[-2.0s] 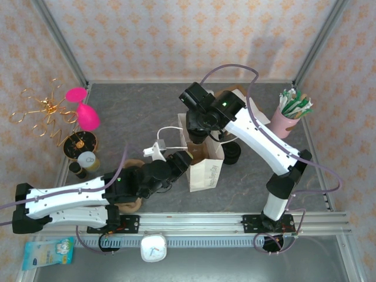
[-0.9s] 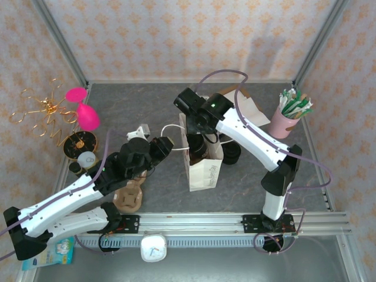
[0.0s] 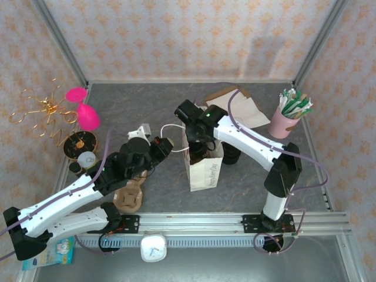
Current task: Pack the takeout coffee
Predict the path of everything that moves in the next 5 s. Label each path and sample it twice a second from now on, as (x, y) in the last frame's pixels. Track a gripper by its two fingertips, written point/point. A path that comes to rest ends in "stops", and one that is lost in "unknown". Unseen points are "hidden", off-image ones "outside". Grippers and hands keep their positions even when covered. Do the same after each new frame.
robot's left gripper: (172, 142)/(172, 142) (171, 143)/(173, 141) (168, 143)/(175, 138) (158, 141)/(174, 132) (145, 131)/(165, 124) (147, 121)/(170, 121) (159, 113)/(183, 117) (165, 111)/(189, 116) (165, 110)/(189, 114) stops
robot's right gripper: (193, 136)/(204, 135) (192, 135)/(203, 135) (190, 125)/(203, 126) (201, 99)/(215, 102) (239, 86)/(254, 93) (271, 99)/(285, 109) (291, 108)/(304, 120) (299, 104)/(311, 112) (301, 103)/(310, 108) (303, 105)/(303, 105) (304, 96)/(304, 96)

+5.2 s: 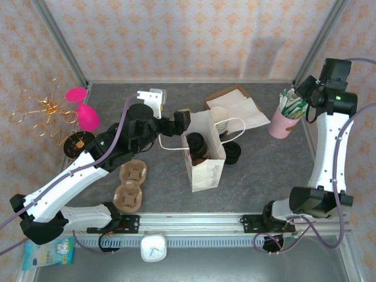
white wrapped straw: (292, 96) (286, 79) (248, 83) (242, 112) (230, 122) (216, 128) hidden hidden hidden hidden hidden
robot's left gripper: (162, 106)/(186, 110) (153, 105)/(178, 106) (138, 109)/(163, 106) (135, 115)/(159, 112) (138, 119)/(162, 115) (140, 119)/(165, 116) (139, 119)/(163, 116) (138, 119)/(163, 116) (140, 119)/(165, 117) (153, 107)/(179, 109) (160, 104)/(185, 109)
robot's right gripper: (307, 91)/(307, 91) (300, 75)/(300, 75) (274, 79)/(274, 79) (266, 106)/(266, 106) (258, 123)/(258, 123) (233, 120)/(233, 120) (222, 120)/(222, 120) (201, 125)/(204, 125) (201, 105)/(215, 104) (270, 100)/(283, 109) (250, 127)/(257, 135)

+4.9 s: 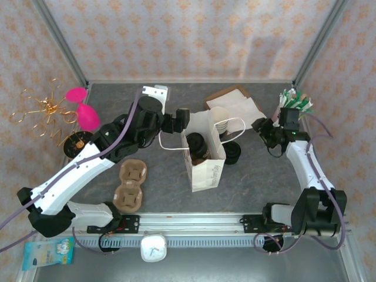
white napkin: (243, 115) (243, 115) (243, 115) (242, 114) (241, 110) (245, 97) (249, 84) (253, 72) (249, 82) stops
robot's left gripper: (159, 105)/(184, 110) (162, 102)/(187, 107) (165, 102)/(190, 107) (165, 101)/(190, 106) (165, 101)/(190, 106) (162, 99)/(188, 104) (165, 90)/(191, 100) (178, 82)/(201, 100) (203, 82)/(219, 104) (213, 86)/(222, 98) (218, 89)/(220, 91)
robot's right gripper: (254, 126)/(261, 135) (246, 126)/(250, 132) (246, 127)/(248, 131) (248, 123)/(248, 123) (249, 115)/(249, 115) (255, 93)/(255, 93) (264, 66)/(264, 66) (259, 55)/(259, 55) (254, 69)/(254, 69) stops

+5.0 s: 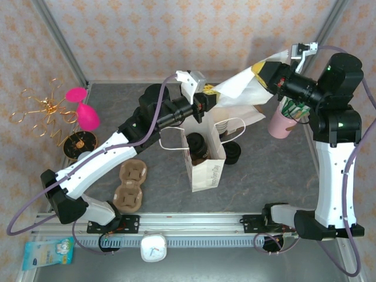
white napkin: (248, 84) (230, 83) (228, 84) (222, 83) (216, 83) (215, 91) (210, 98) (210, 102) (210, 105) (208, 107) (204, 111)
robot's left gripper: (218, 89)/(219, 90) (205, 84)/(206, 84) (204, 83)/(204, 83) (207, 96)/(207, 96) (197, 87)/(197, 87) (200, 94)/(200, 94) (198, 96)/(198, 96) (199, 99)/(200, 99) (191, 95)/(200, 97) (190, 93)/(205, 99) (194, 92)/(208, 98)
robot's right gripper: (252, 68)/(252, 68) (241, 70)/(241, 70) (244, 53)/(245, 60) (239, 61)/(247, 69) (248, 81)/(260, 83) (216, 110)/(228, 90) (212, 111)/(220, 95) (214, 107)/(216, 104) (216, 107)/(216, 107) (213, 109)/(213, 109) (211, 113)/(211, 113)

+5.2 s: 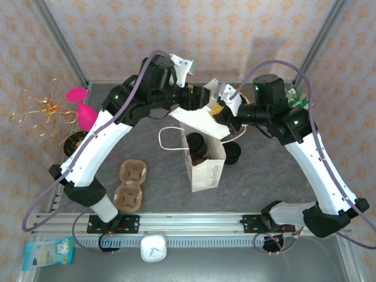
white napkin: (203, 113) (198, 110) (199, 103) (200, 107) (198, 126) (199, 134) (199, 137) (199, 140) stops
robot's left gripper: (193, 89)/(208, 93) (170, 84)/(184, 83) (137, 79)/(154, 74) (145, 99)/(160, 95) (148, 106)/(162, 102) (150, 107)/(164, 104) (150, 107)/(164, 103) (153, 107)/(167, 104) (168, 102)/(184, 101) (171, 97)/(188, 99) (168, 93)/(186, 96)
robot's right gripper: (210, 113)/(210, 113) (210, 113)/(210, 113) (208, 101)/(208, 101) (206, 105)/(206, 105) (207, 123)/(207, 123) (204, 134)/(204, 134) (206, 136)/(208, 136) (202, 120)/(211, 120) (266, 96)/(277, 104) (249, 124)/(256, 133) (246, 122)/(250, 130)

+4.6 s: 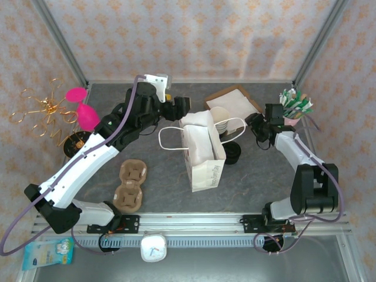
white napkin: (236, 111) (236, 110) (235, 109) (245, 100) (255, 92) (257, 80) (257, 69) (255, 71) (255, 72) (256, 75) (239, 84)
robot's left gripper: (170, 96)/(187, 99) (167, 93)/(186, 96) (166, 92)/(185, 96) (166, 92)/(185, 96) (162, 87)/(181, 91) (181, 94)/(200, 104) (201, 104)/(219, 118) (224, 102)/(240, 115) (229, 97)/(237, 102) (238, 101)/(239, 102) (243, 107)/(243, 107)
robot's right gripper: (249, 121)/(255, 130) (246, 123)/(250, 129) (248, 118)/(250, 121) (248, 116)/(248, 116) (260, 83)/(260, 83) (265, 58)/(265, 58) (267, 54)/(267, 54) (267, 57)/(267, 57) (265, 59)/(265, 59) (266, 59)/(266, 59) (256, 55)/(258, 66)

